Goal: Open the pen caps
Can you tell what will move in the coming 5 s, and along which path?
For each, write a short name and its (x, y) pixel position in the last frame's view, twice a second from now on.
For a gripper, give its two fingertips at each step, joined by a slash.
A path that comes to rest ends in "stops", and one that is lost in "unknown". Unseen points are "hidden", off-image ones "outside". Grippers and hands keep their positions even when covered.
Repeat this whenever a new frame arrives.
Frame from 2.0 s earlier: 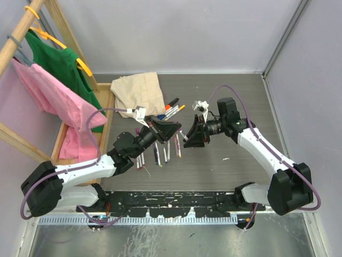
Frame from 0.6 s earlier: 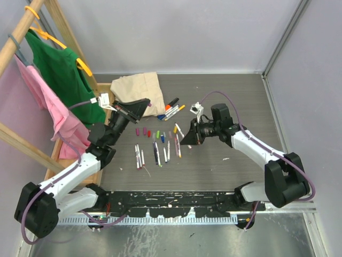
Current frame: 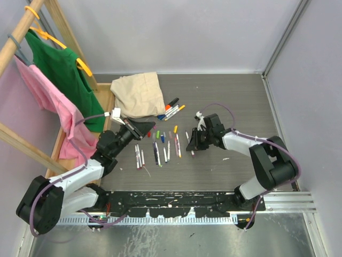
robot's left gripper: (153, 122)/(153, 122) (154, 124)/(155, 124) (155, 125)/(156, 125) (156, 125)/(156, 125) (156, 125)/(157, 125) (158, 127)/(158, 127) (168, 130)/(168, 130) (172, 131)/(173, 130) (174, 132)/(176, 132) (179, 128)/(180, 128) (181, 125)/(183, 125)
robot's right gripper: (187, 149)/(188, 150) (186, 150)/(188, 150) (187, 148)/(188, 148) (187, 147)/(189, 147) (186, 147)/(189, 147) (185, 147)/(189, 147) (185, 141)/(190, 140) (194, 131)/(198, 129) (197, 132)/(199, 129) (198, 132)/(201, 129) (199, 131)/(202, 128)

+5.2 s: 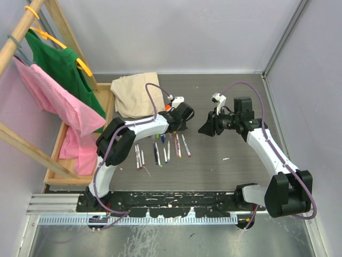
robot's left gripper: (180, 126)/(182, 126) (179, 126)/(183, 126) (175, 122)/(180, 122) (157, 136)/(171, 139) (147, 140)/(163, 143) (142, 142)/(158, 144) stops
robot's right gripper: (199, 131)/(202, 128) (199, 130)/(202, 128) (198, 131)/(202, 127) (198, 131)/(200, 127) (195, 125)/(196, 107) (192, 116)/(190, 102) (182, 116)/(179, 107) (179, 112)/(177, 107) (175, 116)/(173, 112) stops

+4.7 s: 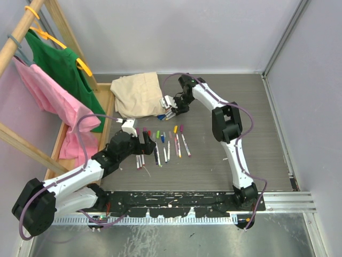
white pen with yellow end: (175, 114) (176, 114) (182, 114) (194, 114) (196, 114) (199, 115) (201, 118) (200, 126) (198, 120) stops
yellow pen cap: hidden hidden hidden (205, 111) (207, 112) (209, 120) (209, 129) (206, 139) (201, 136) (198, 136) (198, 137)
robot's left gripper: (139, 141)/(155, 143) (139, 142)/(155, 143) (139, 141)/(155, 143) (140, 141)/(155, 143) (141, 141)/(156, 142) (149, 143)/(161, 148) (161, 146)/(170, 153) (172, 146)/(181, 153) (174, 143)/(183, 149) (178, 146)/(186, 150) (184, 143)/(192, 146)
robot's right gripper: (176, 115)/(175, 113) (177, 115)/(177, 114) (183, 116)/(183, 114) (197, 116)/(196, 113) (197, 115)/(197, 114) (203, 120)/(203, 119) (198, 123)/(199, 122) (199, 129)/(199, 128) (198, 123)/(198, 122) stops

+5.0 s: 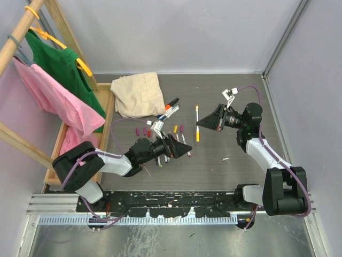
white pen with yellow end: (197, 121) (197, 121) (198, 122) (197, 124) (195, 125) (192, 131) (188, 140) (187, 151) (188, 148) (188, 145) (188, 143)
yellow pen cap: (198, 137) (198, 137) (198, 138) (197, 139) (196, 140) (191, 145) (183, 152) (180, 158) (179, 151) (178, 144) (176, 138)
robot's left gripper: (183, 144)/(191, 146) (190, 141)/(196, 144) (193, 138)/(198, 139) (197, 137)/(200, 137) (198, 138)/(199, 139) (186, 143)/(187, 143) (182, 152)/(184, 153) (183, 158)/(184, 159) (180, 157)/(184, 161) (168, 147)/(177, 157) (165, 132)/(171, 147)
robot's right gripper: (197, 123)/(197, 122) (197, 123)/(197, 123) (197, 124)/(197, 124) (196, 125)/(196, 125) (195, 127)/(195, 126) (197, 122)/(200, 114) (203, 141)/(197, 125) (191, 151)/(184, 146) (188, 149)/(186, 147) (196, 150)/(195, 147) (181, 149)/(181, 147)

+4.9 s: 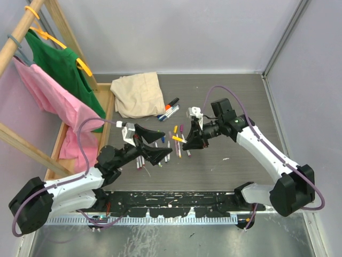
white pen with yellow end: (189, 142) (187, 145) (188, 143) (188, 144) (188, 143) (187, 142) (192, 142) (196, 142) (195, 143) (193, 143) (191, 144)
yellow pen cap: (176, 138) (174, 137) (174, 133) (175, 133) (168, 123) (160, 113) hidden hidden hidden hidden hidden
robot's left gripper: (165, 133)/(172, 148) (177, 130)/(179, 137) (181, 133)/(181, 135) (181, 134)/(182, 135) (182, 135)/(182, 135) (168, 114)/(168, 115) (159, 102)/(159, 102) (166, 119)/(167, 119) (166, 126)/(167, 126) (166, 130)/(167, 130) (166, 131)/(167, 131)
robot's right gripper: (183, 148)/(182, 146) (179, 150)/(178, 149) (180, 148)/(179, 146) (181, 149)/(179, 145) (182, 149)/(181, 145) (182, 145)/(182, 144) (188, 146)/(188, 145) (195, 144)/(196, 143) (192, 144)/(194, 144) (191, 143)/(193, 143) (190, 143)/(193, 142)

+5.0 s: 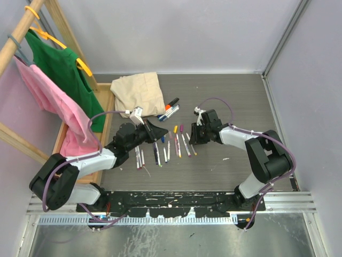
robot's left gripper: (166, 131)/(167, 131) (168, 134)/(168, 133) (179, 126)/(180, 126) (186, 124)/(188, 124) (184, 126)/(186, 126) (184, 126)/(187, 126) (184, 125)/(188, 126) (171, 118)/(181, 120) (167, 115)/(174, 119) (166, 115)/(170, 117) (166, 117)/(169, 119)
robot's right gripper: (190, 143)/(193, 142) (190, 138)/(194, 137) (202, 123)/(207, 121) (208, 120)/(212, 119) (207, 120)/(212, 119) (208, 120)/(212, 119) (208, 120)/(212, 119) (206, 122)/(210, 120) (205, 124)/(209, 122) stops

